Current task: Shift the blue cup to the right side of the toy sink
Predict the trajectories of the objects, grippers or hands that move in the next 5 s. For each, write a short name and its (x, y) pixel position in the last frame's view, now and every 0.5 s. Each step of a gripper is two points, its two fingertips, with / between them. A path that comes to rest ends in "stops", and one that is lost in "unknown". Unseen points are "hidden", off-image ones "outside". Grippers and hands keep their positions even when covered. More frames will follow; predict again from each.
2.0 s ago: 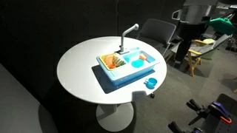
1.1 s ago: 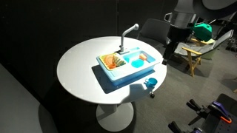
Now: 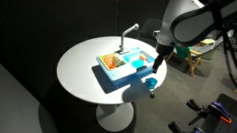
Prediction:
blue cup: (151, 82) (151, 82) (151, 82) (151, 82) (152, 82) (152, 82) (152, 82) (152, 82) (154, 82) (157, 80) (162, 75)
gripper: (160, 65)/(155, 73) (160, 68)/(155, 76) (158, 72)/(154, 80) (157, 75)/(152, 84) (157, 78)/(152, 87) (157, 80)/(153, 87) (156, 82)/(154, 87) (155, 82)/(153, 87) (158, 82)/(155, 88) (164, 81)/(161, 86) (169, 76)/(165, 81)

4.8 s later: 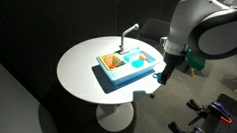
blue cup: (160, 78) (164, 71) (168, 64) (173, 59) (179, 55) (182, 52) (181, 49) (178, 45) (172, 44) (166, 45) (161, 47)
gripper: (167, 78)/(163, 84) (172, 72)/(168, 77) (177, 64)/(172, 68) (181, 61)/(175, 64) (188, 58)/(181, 60) (190, 56)/(184, 57) (187, 53)/(182, 54) (184, 48)/(178, 48) (178, 46)/(173, 46) (171, 47)/(166, 48) (165, 49)/(160, 50)

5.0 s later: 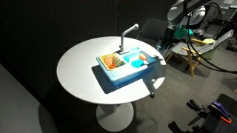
blue cup: (161, 47) (159, 50) (156, 53) (155, 53) (155, 57) stops
gripper: (165, 49)/(160, 50) (162, 53)/(158, 54) (160, 55)/(156, 56) (158, 55)/(154, 57) (158, 58)/(154, 59) (160, 56)/(153, 59) (159, 57)/(153, 60) (159, 53)/(153, 56) (162, 51)/(155, 54) (167, 54)/(159, 58) (173, 62)/(164, 67)

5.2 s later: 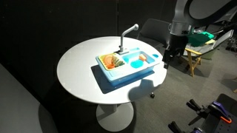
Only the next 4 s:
gripper: (176, 63)/(166, 68) (187, 58)/(175, 63) (190, 46)/(180, 53) (180, 42)/(174, 48) (170, 45)/(163, 50) (170, 48)/(160, 52) stops

